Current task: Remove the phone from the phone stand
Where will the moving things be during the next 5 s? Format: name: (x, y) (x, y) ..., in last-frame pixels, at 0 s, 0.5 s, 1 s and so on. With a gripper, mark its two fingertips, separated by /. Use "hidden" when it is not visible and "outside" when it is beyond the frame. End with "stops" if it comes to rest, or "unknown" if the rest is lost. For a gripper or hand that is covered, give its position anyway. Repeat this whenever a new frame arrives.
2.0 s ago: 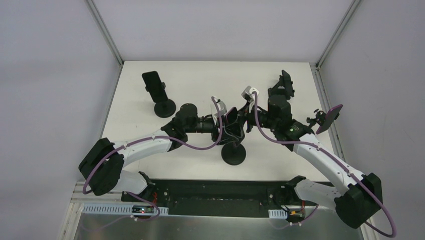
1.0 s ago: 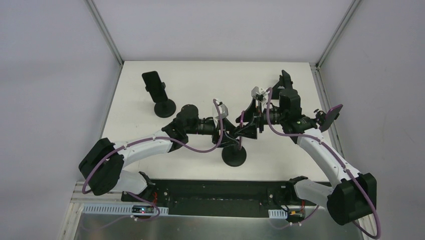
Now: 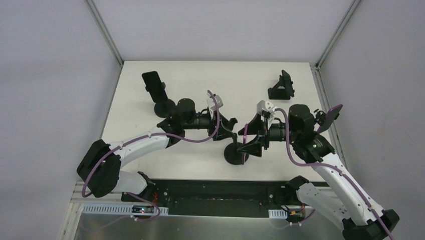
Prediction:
black phone with pink edge: (244, 144) (249, 129) (256, 133) (262, 135) stops
black round-base phone stand: (234, 143) (218, 133) (216, 132) (213, 131) (213, 131) (213, 131) (212, 130) (211, 126) (207, 111) (200, 89) (195, 84)
robot's left gripper: (230, 123)/(234, 132) (216, 116)/(222, 124) (213, 116)/(219, 125) (211, 116)/(218, 124) (210, 115)/(217, 123) (209, 114)/(217, 123) (208, 114)/(216, 122) (209, 113)/(216, 121) (206, 94)/(215, 101) (196, 71)/(205, 75) (189, 67)/(199, 71)
robot's right gripper: (237, 148)/(238, 134) (241, 124)/(253, 121) (252, 126)/(266, 129) (256, 128)/(270, 132) (257, 129)/(270, 134) (256, 130)/(269, 136) (256, 129)/(270, 136) (258, 127)/(273, 134) (259, 119)/(275, 126) stops

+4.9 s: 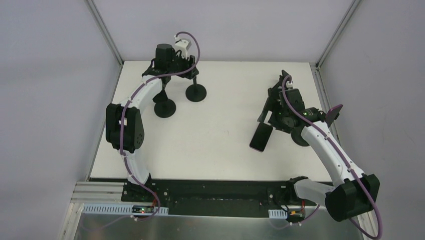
robot's left gripper: (190, 67)/(198, 71) (185, 66)/(200, 71) (173, 59)/(191, 61) (170, 64)/(189, 66) (186, 91)/(203, 96) (197, 102)/(212, 110) (200, 106)/(213, 117) (194, 113)/(207, 124) (184, 113)/(199, 123) stops
robot's right gripper: (259, 120)/(276, 127) (259, 120)/(277, 127) (262, 116)/(280, 123) (275, 104)/(295, 112) (291, 108)/(313, 119) (303, 109)/(325, 122) (280, 99)/(300, 109) (282, 74)/(299, 85) (290, 70)/(304, 83) (286, 74)/(299, 87) (284, 77)/(297, 89)

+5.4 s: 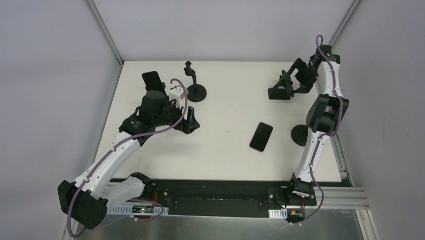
robot's right gripper: (282, 80)/(294, 92) (282, 80)/(292, 93) (282, 79)/(292, 92) (280, 79)/(289, 92) (276, 76)/(286, 90) (279, 78)/(289, 90) (282, 77)/(293, 89) (280, 79)/(289, 91) (279, 79)/(286, 89) stops

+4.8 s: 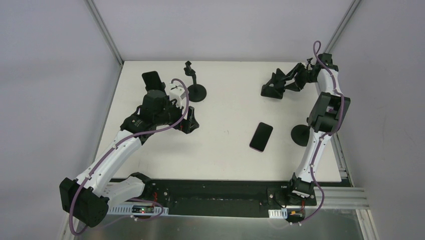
black phone: (280, 82) (281, 83) (281, 83) (280, 83) (280, 83) (280, 81) (280, 76) (273, 74) (254, 88) (241, 115) (243, 119)
robot's right gripper: (279, 81)/(283, 87) (278, 78)/(285, 90) (277, 78)/(283, 89) (276, 80)/(282, 89) (276, 80)/(282, 89) (276, 80)/(282, 88) (277, 76)/(284, 84) (271, 69)/(280, 76) (247, 91)/(257, 96) (236, 113)/(247, 119) (238, 119)/(250, 123)

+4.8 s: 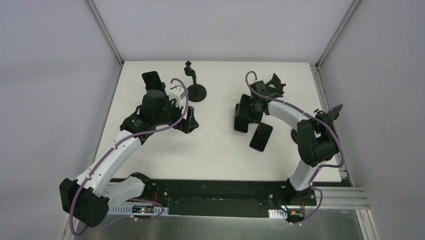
robot's right gripper: (236, 117)/(247, 121) (242, 117)/(253, 124) (240, 122)/(252, 129) (239, 122)/(254, 131) (242, 106)/(260, 113) (281, 95)/(302, 106) (330, 90)/(346, 110) (335, 93)/(352, 111) (329, 100)/(345, 114) (327, 106)/(338, 116) (334, 110)/(334, 111)

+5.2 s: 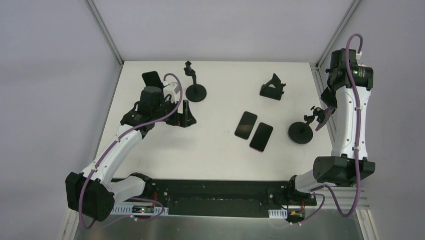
purple phone: (327, 116) (292, 96) (248, 106) (235, 118) (232, 123) (232, 123) (232, 123) (233, 122) (234, 122) (232, 122) (229, 122)
black round-base phone stand: (306, 126) (274, 109) (236, 122) (226, 135) (224, 140) stops
robot's left gripper: (182, 117)/(196, 120) (181, 116)/(196, 120) (176, 115)/(191, 119) (175, 115)/(191, 119) (175, 114)/(191, 118) (199, 117)/(210, 131) (217, 118)/(225, 135) (226, 117)/(233, 131) (229, 119)/(234, 131) (231, 124)/(233, 129) (225, 122)/(225, 127)
robot's right gripper: (333, 107)/(333, 107) (300, 85)/(301, 85) (249, 95)/(250, 95) (232, 113)/(234, 113) (219, 115)/(239, 110) (241, 103)/(259, 107) (255, 109)/(270, 114) (254, 110)/(269, 115) stops

